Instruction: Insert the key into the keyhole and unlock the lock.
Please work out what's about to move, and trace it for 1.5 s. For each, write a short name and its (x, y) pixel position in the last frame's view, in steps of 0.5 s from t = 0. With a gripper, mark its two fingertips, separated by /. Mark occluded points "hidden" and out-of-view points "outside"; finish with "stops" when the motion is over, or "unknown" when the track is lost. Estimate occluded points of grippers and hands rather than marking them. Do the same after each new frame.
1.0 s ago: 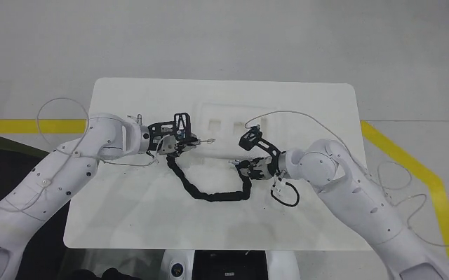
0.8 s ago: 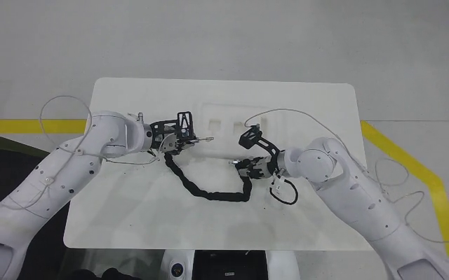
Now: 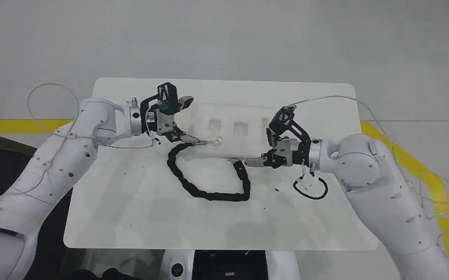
robot's left gripper: (192, 98)/(198, 143) (167, 57)/(183, 109) (150, 41)/(167, 95) (151, 41)/(167, 96)
robot's right gripper: (245, 165)/(263, 136) (278, 117)/(306, 91) (307, 93)/(345, 69) (309, 92)/(348, 68)

